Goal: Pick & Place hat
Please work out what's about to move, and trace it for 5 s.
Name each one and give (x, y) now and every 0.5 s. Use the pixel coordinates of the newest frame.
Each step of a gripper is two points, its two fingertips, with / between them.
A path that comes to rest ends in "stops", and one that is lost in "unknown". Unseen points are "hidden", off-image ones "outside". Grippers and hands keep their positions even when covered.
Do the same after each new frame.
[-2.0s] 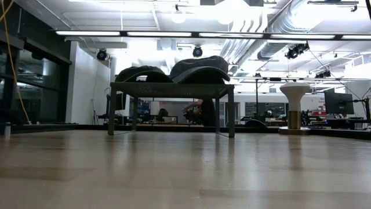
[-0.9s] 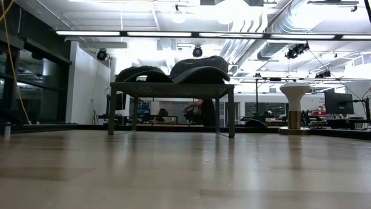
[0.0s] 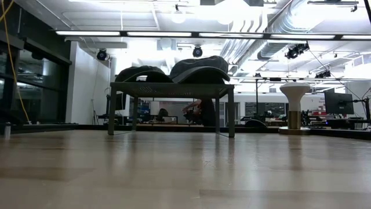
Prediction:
black baseball cap: hidden hidden (130, 10) (139, 11) (153, 12) (168, 13) (170, 12) (168, 12) (163, 12) (144, 3) hidden

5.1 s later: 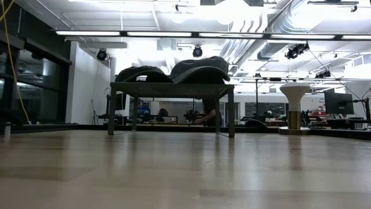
black baseball cap: hidden (135, 0) hidden (149, 0) (147, 0) (146, 0) (144, 1) (139, 5) (134, 10) (121, 1) (141, 24)

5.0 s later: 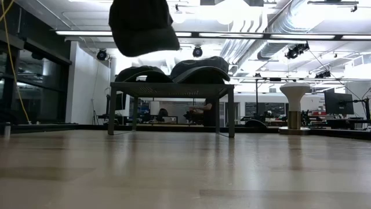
black baseball cap: (141, 24) (139, 31) (140, 36) (139, 43) (138, 50) (140, 55) (140, 57) (141, 61) (142, 64) stops
robot's left gripper: outside outside outside (145, 12)/(146, 11) (148, 25)/(148, 25) (150, 36)/(151, 36) (149, 38)/(150, 37) (153, 45)/(153, 45) (153, 54)/(154, 54) (150, 55)/(154, 54) (149, 48)/(153, 46)

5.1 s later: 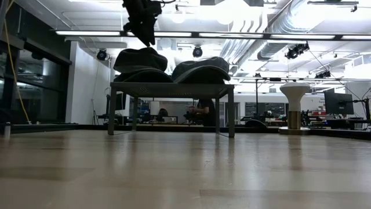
robot's left gripper: (149, 46)/(154, 44) (145, 32)/(149, 29) outside outside outside (81, 11)/(81, 11) (82, 35)/(82, 35) (82, 42)/(82, 42) (94, 56)/(94, 56) (97, 65)/(97, 65) (97, 65)/(97, 65)
robot's right gripper: outside outside outside outside outside outside (220, 5)/(218, 19) (265, 7)/(261, 21) (283, 19)/(277, 33) (300, 29)/(293, 43) (305, 23)/(295, 37)

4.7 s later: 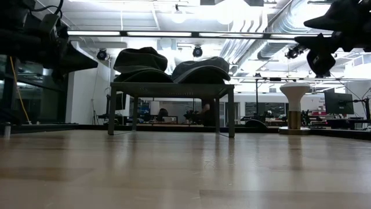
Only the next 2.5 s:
robot's right gripper: (304, 26)/(295, 40) (306, 27)/(296, 40) (308, 47)/(297, 58) stops

